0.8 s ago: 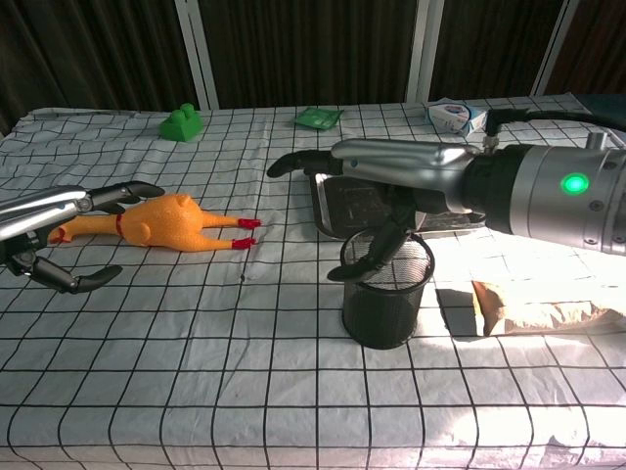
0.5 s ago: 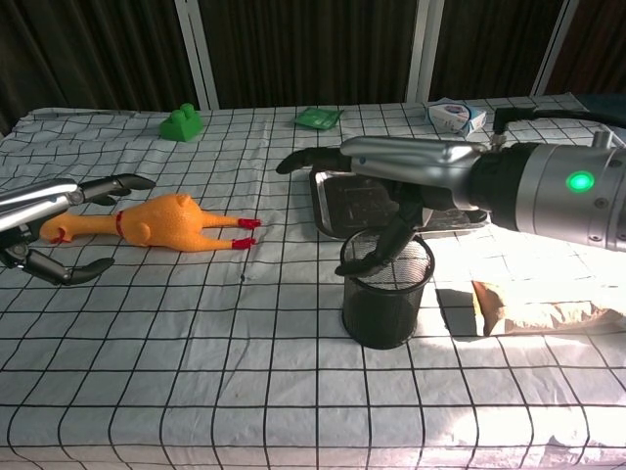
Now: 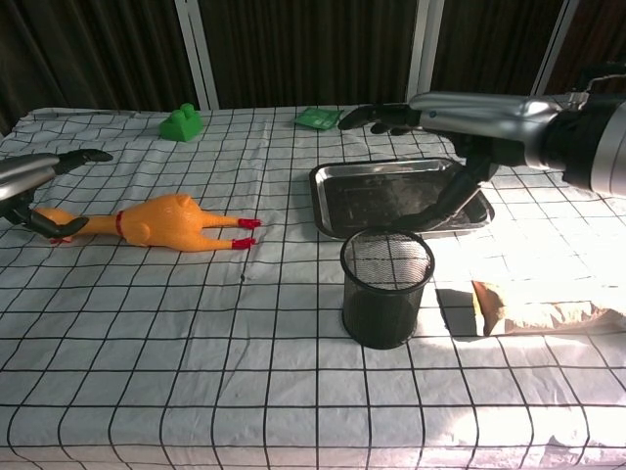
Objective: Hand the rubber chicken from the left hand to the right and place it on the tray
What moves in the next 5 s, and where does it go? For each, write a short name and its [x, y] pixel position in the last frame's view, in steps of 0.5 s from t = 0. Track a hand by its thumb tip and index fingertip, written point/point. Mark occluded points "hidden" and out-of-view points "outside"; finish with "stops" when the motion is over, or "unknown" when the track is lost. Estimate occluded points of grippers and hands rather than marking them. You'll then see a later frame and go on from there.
orange rubber chicken: [156, 224] [156, 226] [158, 212] [167, 175] [205, 163] [215, 163] [215, 158] [201, 168] stops
left robot hand: [88, 219]/[112, 158] [96, 234]/[111, 199] [102, 217]/[111, 197] [107, 184]/[113, 163] [140, 173]/[148, 151] [148, 172]/[155, 150] [146, 170]/[154, 148] [130, 171]/[137, 152] [136, 170]/[144, 150] stops
right robot hand: [392, 224]/[338, 126] [431, 200]/[380, 106] [447, 187]/[399, 97] [416, 154]/[378, 62] [308, 145]/[288, 55] [226, 196]/[211, 124] [236, 165]/[230, 116] [246, 179]/[228, 84] [226, 193]/[212, 129] [229, 197]/[218, 137] [227, 196]/[211, 119]

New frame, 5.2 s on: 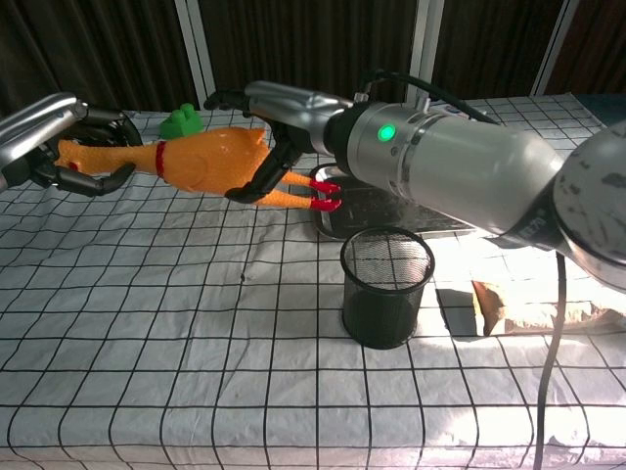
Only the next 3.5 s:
orange rubber chicken: [203, 164] [213, 177] [214, 165] [274, 139] [374, 135] [398, 172] stops
left robot hand: [134, 165]/[141, 147] [143, 164]/[152, 146] [126, 148]/[133, 118] [89, 129]/[96, 48] outside outside outside outside
right robot hand: [225, 195]/[204, 106] [198, 195]/[193, 143] [211, 182]/[201, 130] [283, 158]/[265, 106] [381, 151]/[367, 92] [410, 190]/[395, 144] [429, 200]/[401, 122] outside

